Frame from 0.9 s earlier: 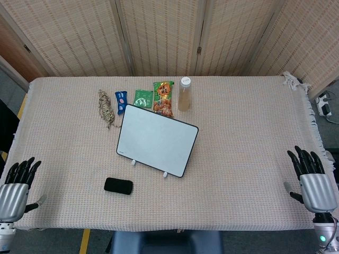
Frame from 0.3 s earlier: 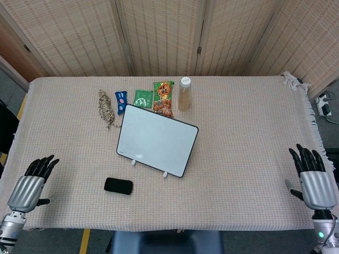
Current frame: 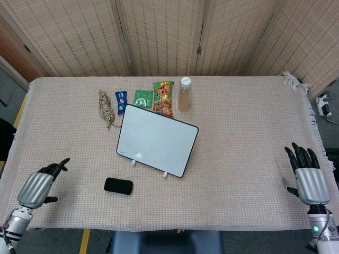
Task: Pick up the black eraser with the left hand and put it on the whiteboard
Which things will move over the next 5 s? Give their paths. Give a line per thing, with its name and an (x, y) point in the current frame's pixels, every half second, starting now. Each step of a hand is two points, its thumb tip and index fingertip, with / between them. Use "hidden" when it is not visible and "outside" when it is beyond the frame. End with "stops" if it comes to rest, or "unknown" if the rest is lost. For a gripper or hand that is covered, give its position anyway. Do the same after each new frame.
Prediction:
black eraser: (118, 186) (118, 186) (118, 186) (120, 186) (120, 176) (122, 152) (135, 143) (149, 144) (155, 146) stops
left robot hand: (66, 193)/(69, 159) (89, 191)/(95, 169) (110, 197)/(117, 177) (114, 194)/(119, 177) (116, 182)/(119, 168) (119, 159)/(118, 146) (132, 150)/(131, 136) (145, 151)/(147, 137) (151, 153)/(153, 138) (138, 156)/(142, 136) (94, 166)/(98, 135)
right robot hand: (283, 179)/(286, 148) (286, 174)/(289, 143) (286, 175)/(289, 143) (287, 175)/(291, 143) (288, 174)/(292, 143) (289, 174)/(294, 142) (291, 173)/(297, 141) (293, 173)/(300, 141) (294, 172)/(301, 141) (293, 173)/(300, 141) (291, 174)/(296, 142)

